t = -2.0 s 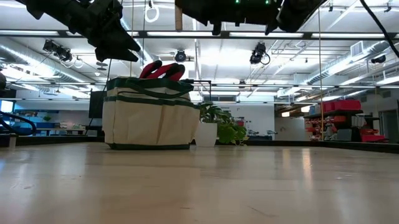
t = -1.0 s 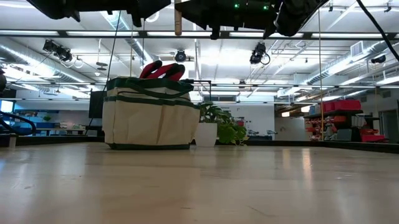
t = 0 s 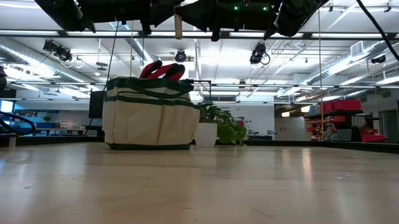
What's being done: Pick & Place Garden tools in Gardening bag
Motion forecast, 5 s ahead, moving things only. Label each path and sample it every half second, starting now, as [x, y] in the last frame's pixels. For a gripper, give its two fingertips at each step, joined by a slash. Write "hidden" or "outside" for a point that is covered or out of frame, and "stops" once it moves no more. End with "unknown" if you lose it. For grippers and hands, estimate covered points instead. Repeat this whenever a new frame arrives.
hand rake with wooden handle: [178, 7] [178, 10] [172, 17] [158, 29] [145, 35] [137, 46] [133, 59] [131, 61] [130, 63] [144, 69] [154, 72]
robot's left gripper: [181, 7]/outside [182, 5]/[183, 2] [181, 13]/[182, 11] [164, 25]/[166, 23] [151, 36]/[152, 33] [146, 43]/[147, 41] [139, 59]/[139, 56] [136, 63]/[137, 61] [137, 63]/[137, 60] [137, 60]/[138, 56] [137, 58]/[139, 51]
robot's right gripper: [176, 10]/[176, 12] [175, 13]/[176, 14] [174, 10]/[177, 18] [176, 19]/[180, 25] [179, 19]/[183, 25] [181, 10]/[184, 17] stops

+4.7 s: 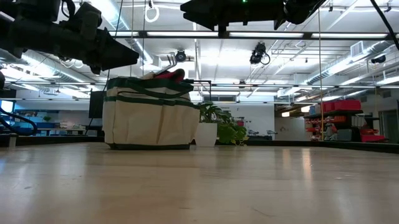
hand rake with wooden handle: [154, 72] [154, 72] [154, 72] [155, 75] [158, 79] stops
robot's left gripper: [137, 60]/[138, 55] [138, 55]/[139, 49] [138, 55]/[139, 49] [138, 55]/[139, 49] [138, 56]/[139, 49] [138, 56]/[139, 50] [138, 56]/[139, 50] [122, 53]/[120, 47] [98, 61]/[94, 54] [94, 77]/[91, 70] [92, 77]/[88, 69]
robot's right gripper: [180, 7]/[183, 14] [181, 21]/[184, 28] [179, 53]/[184, 58] [165, 55]/[170, 59] [171, 49]/[178, 53] [180, 52]/[185, 55] [183, 58]/[187, 61] [213, 48]/[215, 54] [277, 49]/[275, 56] [287, 58]/[284, 66] [287, 57]/[284, 65]

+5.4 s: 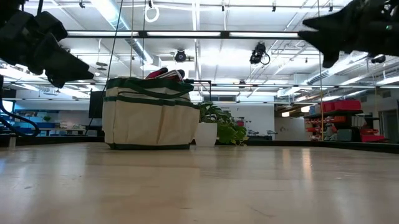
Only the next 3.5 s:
robot's left gripper: [92, 77]/[88, 69] [103, 53]/[98, 40] [104, 47]/[98, 33] stops
robot's right gripper: [301, 24]/[297, 34] outside outside stops

